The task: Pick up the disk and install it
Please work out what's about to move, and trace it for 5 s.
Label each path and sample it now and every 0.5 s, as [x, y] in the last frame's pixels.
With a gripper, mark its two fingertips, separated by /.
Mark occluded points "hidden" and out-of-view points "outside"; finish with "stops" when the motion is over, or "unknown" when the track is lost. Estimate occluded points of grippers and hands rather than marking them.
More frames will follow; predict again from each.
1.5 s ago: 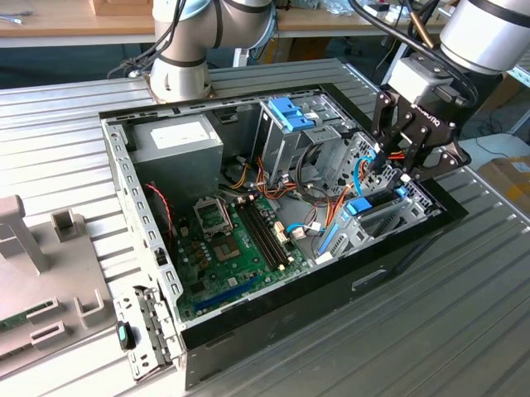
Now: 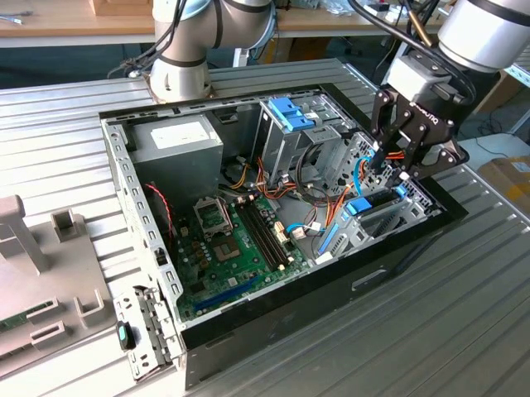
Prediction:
gripper: [378, 166]/[394, 183] [378, 165]/[394, 182] [378, 165]/[394, 181] [378, 164]/[394, 181] [379, 164]/[395, 181] [379, 164]/[396, 181] [380, 164]/[396, 181] [380, 164]/[397, 180] [385, 161]/[401, 178] [389, 159]/[405, 175] [390, 156]/[407, 173]

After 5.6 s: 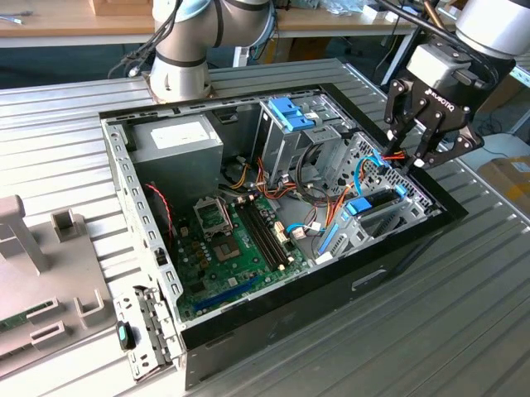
gripper: [391, 155]/[408, 171] [392, 155]/[409, 171] [394, 153]/[411, 169] [394, 153]/[411, 169] [394, 153]/[412, 169] [394, 153]/[412, 169] [394, 153]/[412, 169] [395, 153]/[413, 168] [397, 151]/[416, 166] stops

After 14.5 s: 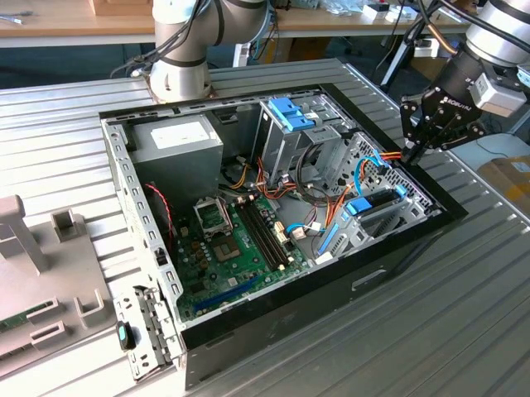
black power connector with orange wires: [407, 158] [408, 157] [409, 156] [410, 155] [411, 154] [407, 155] [403, 156] [399, 158] stops
gripper: [408, 157]/[412, 159] [408, 157]/[413, 159] [411, 153]/[415, 155] [411, 153]/[415, 155] [411, 153]/[415, 155] [406, 155]/[410, 156] [400, 157]/[404, 158] stops

